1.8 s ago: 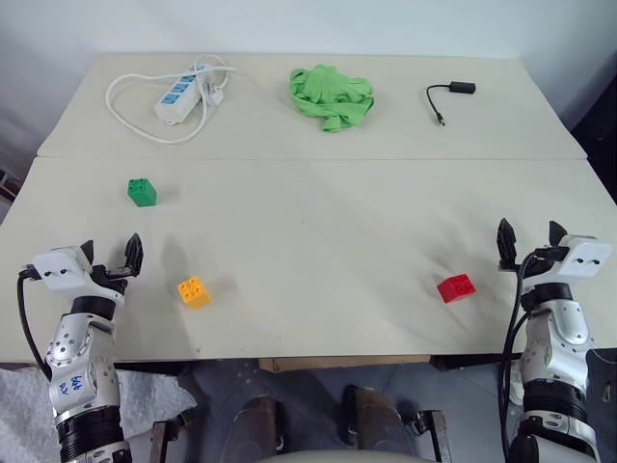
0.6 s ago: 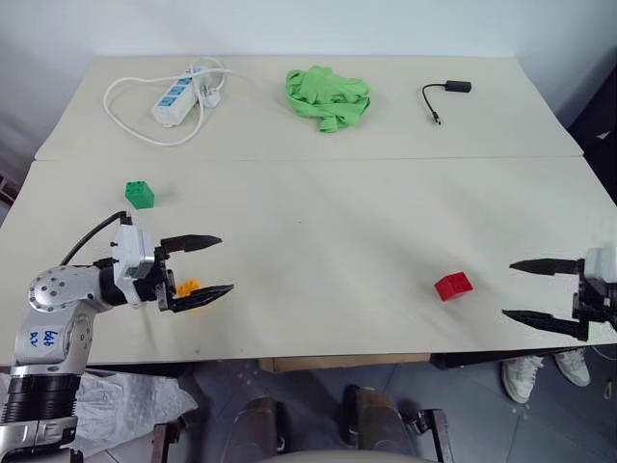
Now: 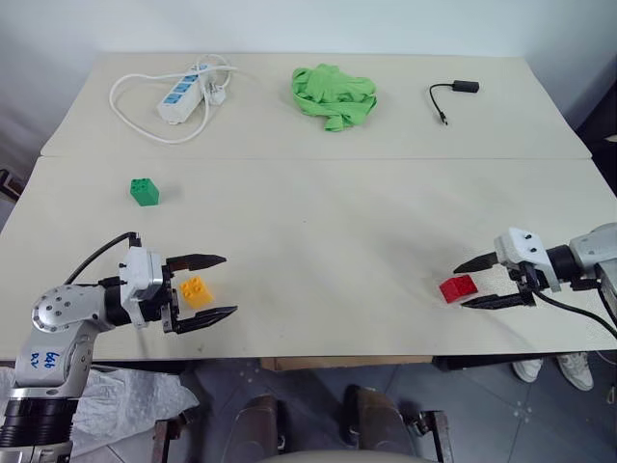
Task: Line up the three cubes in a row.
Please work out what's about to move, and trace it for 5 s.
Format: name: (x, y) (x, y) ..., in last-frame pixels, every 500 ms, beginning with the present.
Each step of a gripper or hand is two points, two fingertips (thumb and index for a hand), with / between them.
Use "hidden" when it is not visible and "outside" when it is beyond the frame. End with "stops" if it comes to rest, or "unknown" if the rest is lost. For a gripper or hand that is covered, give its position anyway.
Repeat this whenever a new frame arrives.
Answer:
red cube: (458, 288) (398, 234) (375, 239) (368, 240) (372, 240) (372, 238) (368, 235) (365, 233) (362, 237) (359, 241) (358, 241)
green cube: (145, 192) (130, 198) (128, 198) (128, 198) (138, 194) (137, 194) (131, 196) (125, 199) (121, 201) (118, 202) (116, 203)
yellow cube: (196, 292) (187, 297) (184, 298) (184, 298) (191, 293) (190, 293) (187, 296) (183, 298) (180, 300) stops
left gripper: (227, 259)/(238, 308) (225, 255)/(239, 303) (223, 246)/(239, 294) (159, 244)/(190, 281) (136, 254)/(171, 288) (189, 240)/(212, 288) (201, 246)/(221, 293) (214, 251)/(231, 298) (217, 258)/(233, 303) (217, 256)/(234, 302) (170, 252)/(196, 292)
right gripper: (453, 271)/(460, 305) (403, 224)/(401, 247) (382, 227)/(383, 252) (393, 208)/(393, 246) (407, 205)/(400, 247) (397, 211)/(384, 245) (384, 215)/(374, 245) (371, 218)/(364, 246) (363, 226)/(360, 251) (357, 228)/(361, 259) (390, 218)/(393, 259)

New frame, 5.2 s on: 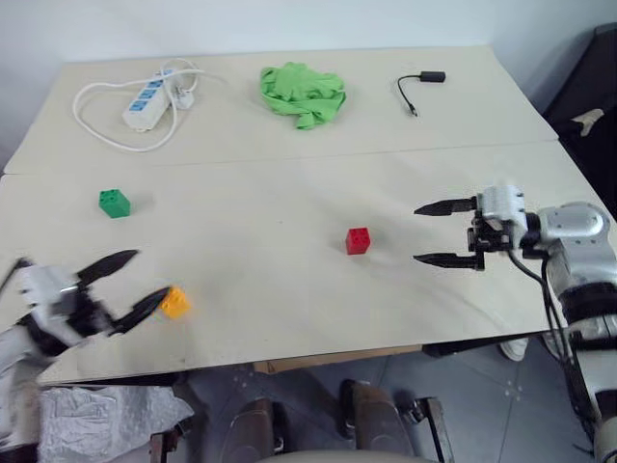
red cube: (358, 241) (365, 243) (373, 244) (374, 244) (372, 244) (375, 244) (378, 245) (380, 245) (376, 243) stops
green cube: (115, 204) (125, 199) (136, 194) (138, 193) (146, 176) (216, 195) (280, 224) (319, 243) (315, 243) stops
yellow cube: (174, 302) (182, 298) (189, 293) (190, 292) (188, 293) (191, 292) (195, 289) (198, 287) (194, 288) stops
left gripper: (139, 251)/(171, 287) (117, 211)/(157, 229) (94, 172)/(144, 170) (108, 179)/(152, 175) (131, 169)/(153, 170) (210, 183)/(224, 195) (279, 211)/(286, 228) (321, 224)/(324, 247) (286, 199)/(291, 237) (154, 219)/(180, 254) (86, 299)/(123, 319)
right gripper: (414, 212)/(414, 257) (411, 207)/(407, 256) (409, 202)/(401, 256) (405, 202)/(396, 256) (403, 207)/(392, 260) (425, 222)/(414, 273) (445, 237)/(436, 286) (450, 247)/(442, 295) (428, 245)/(422, 294) (388, 237)/(388, 289) (375, 246)/(380, 305)

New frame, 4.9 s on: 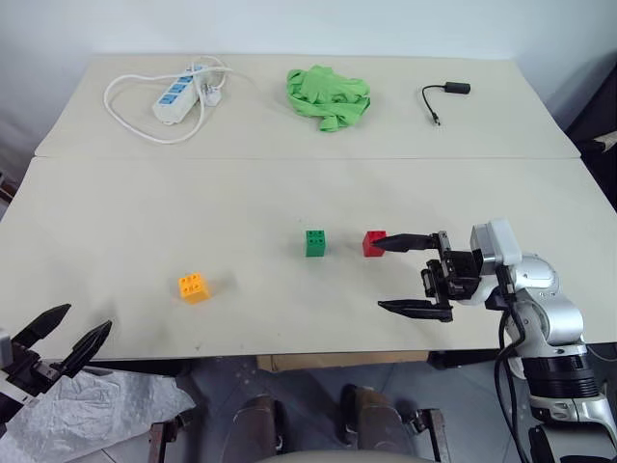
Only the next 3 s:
yellow cube: (194, 288) (188, 292) (197, 285) (233, 255) (258, 245) (261, 243) (263, 242)
left gripper: (70, 305)/(111, 321) (148, 277)/(170, 312) (194, 275)/(205, 306) (229, 248)/(237, 269) (254, 235)/(260, 256) (258, 226)/(259, 257) (200, 254)/(204, 293)
right gripper: (372, 243)/(377, 303) (386, 257)/(393, 313) (398, 263)/(403, 317) (407, 264)/(408, 317) (416, 268)/(413, 323) (417, 266)/(412, 321) (445, 251)/(439, 301)
human hand: outside (587, 174)/(600, 193) (595, 179)/(606, 197) (603, 185)/(614, 201) stops

